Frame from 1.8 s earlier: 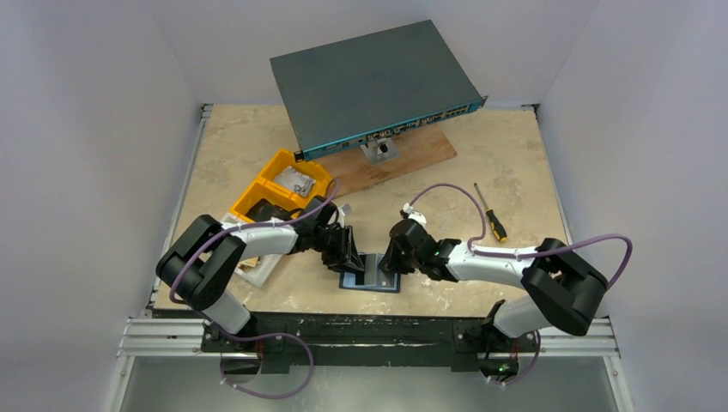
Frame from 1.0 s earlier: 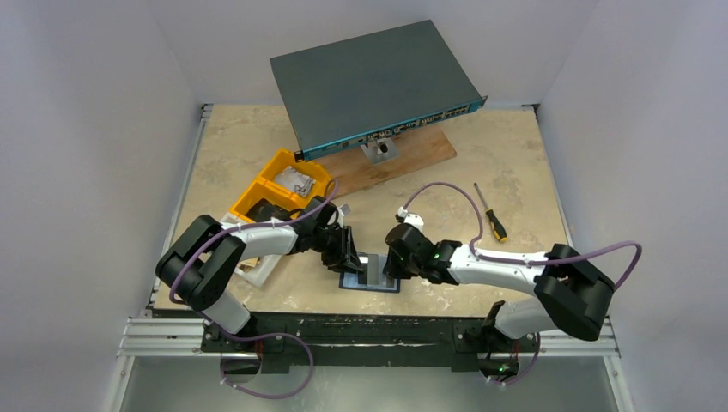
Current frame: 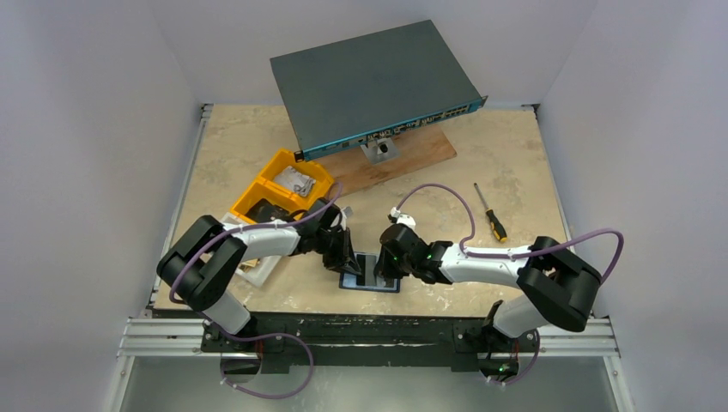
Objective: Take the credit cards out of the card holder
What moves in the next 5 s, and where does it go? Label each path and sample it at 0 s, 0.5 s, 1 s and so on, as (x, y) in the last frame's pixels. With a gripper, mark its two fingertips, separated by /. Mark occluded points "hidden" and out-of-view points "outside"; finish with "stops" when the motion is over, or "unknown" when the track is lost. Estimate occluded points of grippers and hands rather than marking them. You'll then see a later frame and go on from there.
black credit card: (366, 270) (345, 262) (322, 251) (286, 225) (270, 215) (268, 214) hidden hidden hidden (268, 213) (268, 213)
robot's left gripper: (360, 273)/(360, 273) (347, 268)/(347, 268) (321, 255)/(321, 255) (277, 221)/(278, 221) (270, 201)/(271, 201) (262, 201)/(270, 193) (276, 210)/(286, 204) (351, 258)/(363, 260) (376, 267)/(388, 272) (377, 273)/(385, 277) (378, 273)/(378, 273)
robot's right gripper: (375, 270)/(376, 270) (376, 271)/(378, 271) (371, 262)/(379, 262) (352, 243)/(383, 242) (357, 236)/(389, 235) (361, 236)/(393, 235) (374, 225)/(406, 228) (395, 221)/(426, 231) (406, 231)/(437, 243) (407, 233)/(437, 245) (401, 237)/(425, 246)

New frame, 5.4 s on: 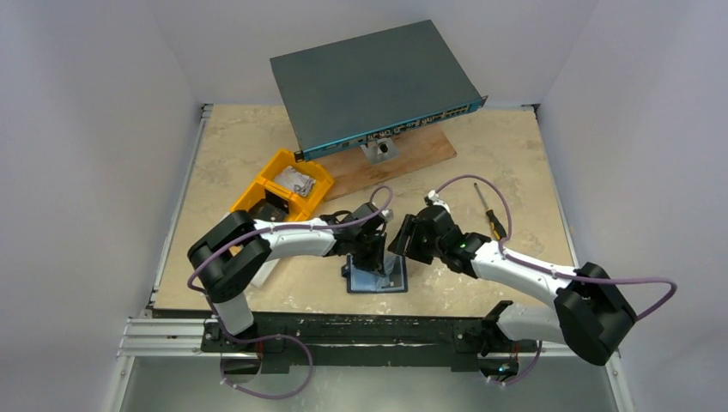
robot's left gripper: (383, 274)/(383, 274) (386, 275)/(386, 275) (384, 274)/(386, 275) (367, 269)/(371, 270) (353, 276)/(353, 276) (357, 274)/(357, 274) (351, 269)/(353, 270) (376, 266)/(378, 266) (384, 265)/(389, 264) (380, 273)/(385, 271) (380, 273)/(385, 271)
robot's right gripper: (390, 247)/(405, 252) (387, 251)/(399, 255) (393, 254)/(395, 255) (392, 255)/(394, 255) (385, 254)/(390, 255) (365, 258)/(378, 260) (357, 256)/(375, 260) (375, 242)/(390, 247) (401, 256)/(406, 257) (402, 266)/(405, 266) (399, 270)/(402, 271)

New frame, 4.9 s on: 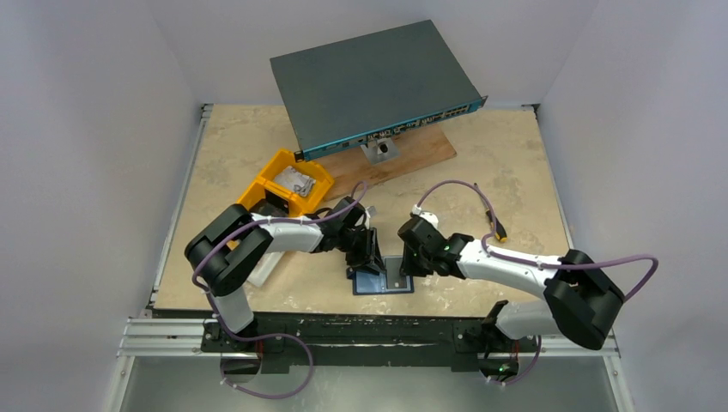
dark grey credit card: (396, 274) (396, 274) (395, 274) (395, 274) (394, 274) (388, 274) (383, 274) stops
robot's left gripper: (379, 273)/(385, 271) (381, 273)/(386, 271) (381, 272)/(386, 271) (381, 273)/(386, 271) (381, 273)/(386, 271) (381, 273)/(386, 271) (370, 279)/(375, 277) (369, 283)/(371, 283) stops
robot's right gripper: (401, 270)/(403, 270) (393, 272)/(398, 272) (401, 273)/(406, 273) (401, 274)/(408, 274) (402, 274)/(405, 274) (398, 274)/(401, 274) (390, 273)/(391, 273) stops

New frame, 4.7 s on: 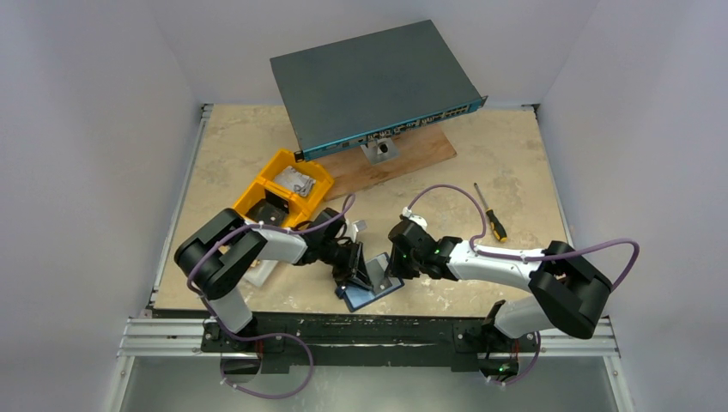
robot's left gripper: (370, 287)/(373, 287) (375, 281)/(375, 281) (373, 267)/(373, 267) (370, 268)/(372, 268) (371, 270)/(373, 269) (372, 270)/(375, 269) (374, 269)/(377, 268) (376, 271)/(379, 270) (374, 274)/(378, 273) (377, 287)/(380, 286) (380, 275)/(384, 274)

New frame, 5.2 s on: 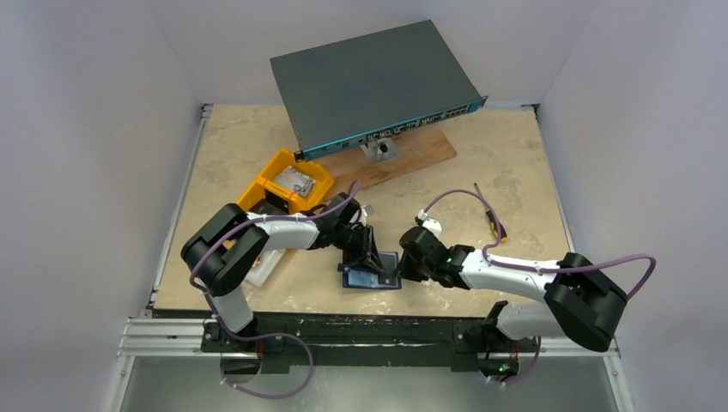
blue card holder: (371, 271) (370, 270) (369, 273) (364, 274) (360, 275) stops
dark grey credit card: (387, 269) (386, 269) (384, 270) (380, 271) (376, 272) (371, 273) (367, 274) (366, 276) stops
robot's left gripper: (381, 272)/(385, 270) (383, 271)/(389, 268) (385, 274)/(388, 272) (380, 274)/(381, 274) (375, 276)/(379, 274) (371, 276)/(376, 274) (366, 280)/(372, 276) (361, 282)/(366, 279) (355, 282)/(358, 280) stops

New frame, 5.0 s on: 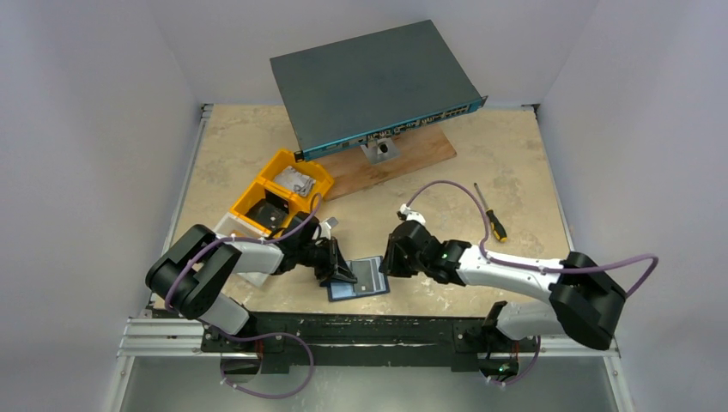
robot's right gripper: (380, 269)/(384, 269) (368, 268)/(369, 268) stops

